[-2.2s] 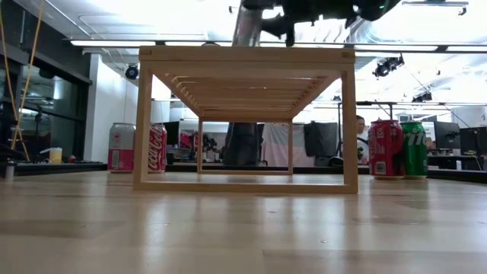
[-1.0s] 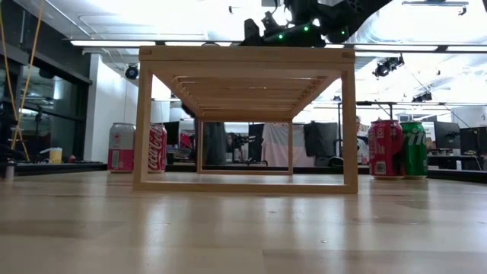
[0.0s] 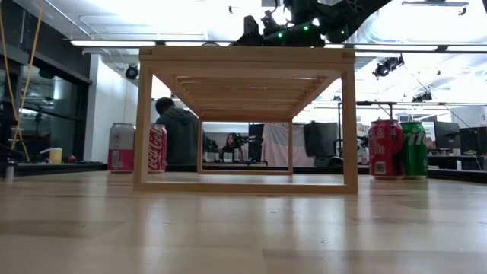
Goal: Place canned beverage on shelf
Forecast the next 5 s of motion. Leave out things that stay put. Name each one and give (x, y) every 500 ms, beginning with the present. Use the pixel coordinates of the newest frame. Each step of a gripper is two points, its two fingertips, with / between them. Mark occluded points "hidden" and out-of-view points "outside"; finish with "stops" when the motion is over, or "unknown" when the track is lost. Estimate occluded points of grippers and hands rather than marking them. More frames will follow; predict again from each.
robot's right gripper: (229, 52)/(240, 64) (229, 51)/(240, 64) (229, 52)/(241, 64) (228, 51)/(242, 67) (234, 41)/(248, 57) (268, 12)/(278, 35) outside/(313, 4) outside outside/(318, 2) outside/(468, 11) outside

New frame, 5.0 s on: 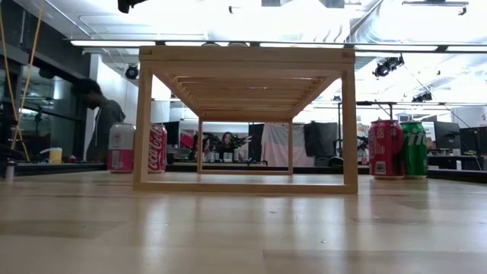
robot's left gripper: outside (142, 4)/outside (58, 6)/outside outside outside outside outside outside outside outside (198, 0)/outside
robot's right gripper: outside outside outside outside/(461, 23) outside/(455, 26) outside/(455, 26) outside/(454, 26) outside outside outside outside/(238, 6)

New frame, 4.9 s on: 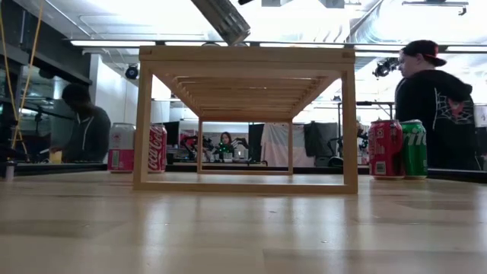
slim silver and teal can: (217, 9) (226, 3) (240, 0) (261, 0) (282, 0) (307, 0) (311, 4) (290, 33) (270, 56) (260, 55) (256, 38)
robot's right gripper: outside/(240, 5) (224, 6)/(236, 4) (224, 6)/(234, 4) (223, 1)/(231, 1) (261, 5)/(264, 12) outside/(311, 1) outside (278, 35)/(285, 49) (257, 57)/(265, 66) (252, 64)/(260, 71) (255, 33)/(260, 45)

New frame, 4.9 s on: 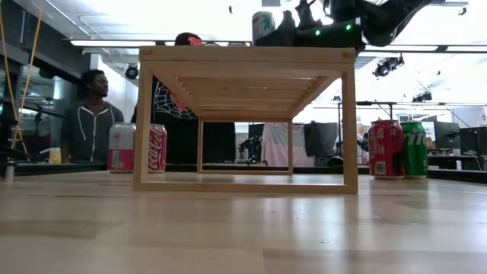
slim silver and teal can: (264, 41) (223, 25) (207, 41) (209, 46) (208, 53) (210, 56) (211, 56) (211, 56) (211, 55) (210, 53) (207, 51)
robot's right gripper: (257, 43)/(263, 52) (219, 19)/(228, 32) (202, 48)/(215, 57) (201, 55)/(215, 64) (201, 60)/(216, 69) (201, 60)/(216, 71) stops

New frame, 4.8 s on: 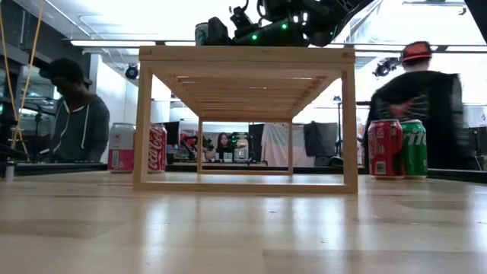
robot's right gripper: (196, 58)/(216, 73) (201, 61)/(223, 73) (201, 63)/(223, 73) (206, 65)/(229, 74) (205, 64)/(228, 74) (207, 57)/(230, 67) (207, 59)/(229, 64) (229, 48)/(250, 55) (228, 38)/(247, 53) (229, 77)/(230, 77) (222, 85)/(222, 85)

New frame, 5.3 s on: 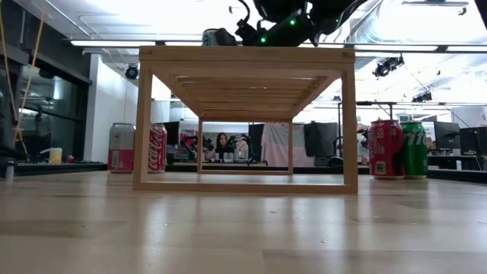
robot's left gripper: outside outside outside outside (192, 4)/outside (191, 20)/outside (191, 20)/outside (191, 7)/outside (190, 0)/outside stops
robot's right gripper: (220, 86)/(220, 86) (219, 85)/(219, 85) (218, 81)/(218, 81) (267, 40)/(267, 40) (311, 2)/(311, 2) outside outside outside outside stops

